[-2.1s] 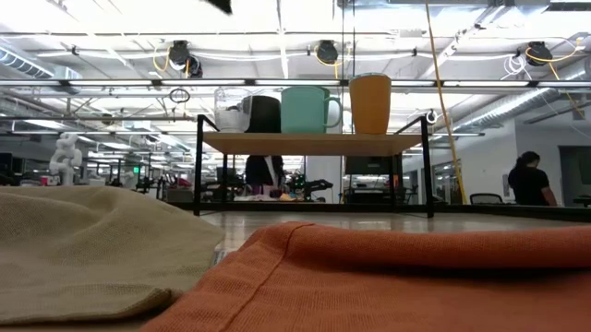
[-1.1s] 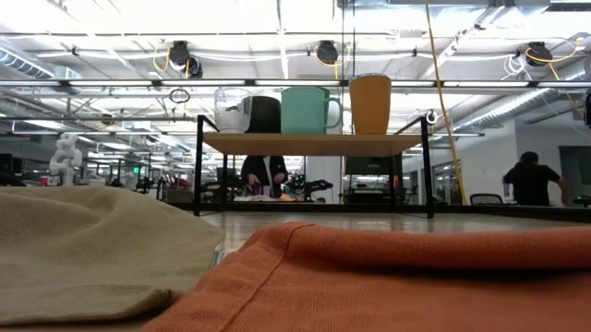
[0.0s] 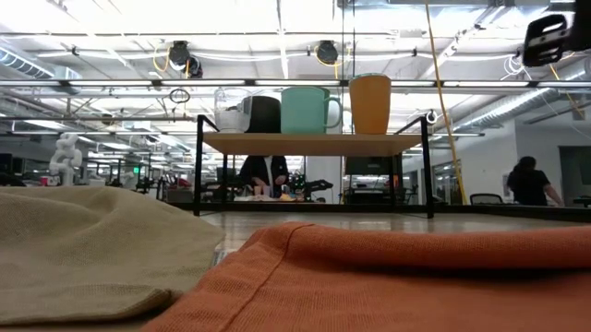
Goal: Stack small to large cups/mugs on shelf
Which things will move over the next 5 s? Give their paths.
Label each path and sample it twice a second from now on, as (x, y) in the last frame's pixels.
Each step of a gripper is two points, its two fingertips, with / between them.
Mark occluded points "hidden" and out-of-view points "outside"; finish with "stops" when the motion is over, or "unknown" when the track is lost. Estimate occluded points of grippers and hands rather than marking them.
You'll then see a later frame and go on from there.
robot's left gripper: outside outside outside outside outside outside outside outside (160, 31)/(152, 17) (129, 24)/(118, 12) (122, 34)/(107, 19)
robot's right gripper: outside (497, 32)/(497, 32) (497, 53)/(497, 53) (497, 76)/(497, 76) (465, 105)/(465, 105) (453, 97)/(453, 97) (457, 83)/(457, 83) (462, 83)/(462, 83) (462, 84)/(462, 84) (461, 79)/(461, 79) (459, 79)/(459, 79)

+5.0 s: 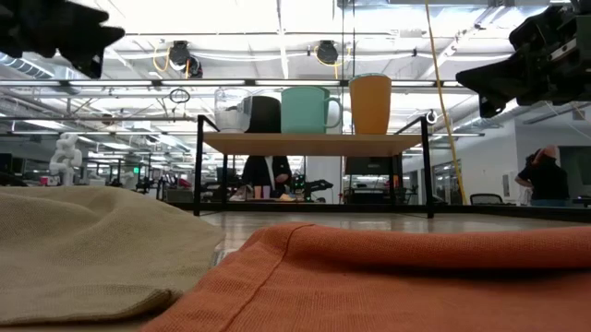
robot's left gripper: (122, 34)/(107, 19) (114, 34)/(92, 18) (133, 61)/(117, 50) (144, 84)/(132, 75) (145, 86)/(135, 78) (145, 82)/(134, 73) (145, 80)/(134, 71) (145, 80)/(134, 71) (149, 82)/(140, 76) (149, 82)/(140, 75) (143, 79)/(143, 79)

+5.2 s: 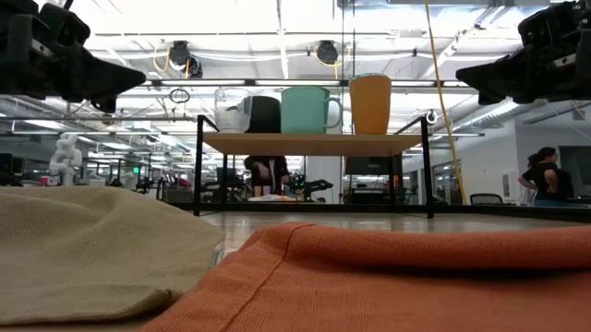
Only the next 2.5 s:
robot's right gripper: (458, 76)/(458, 76) (458, 76)/(458, 76) (459, 78)/(459, 78) (465, 65)/(465, 65) stops

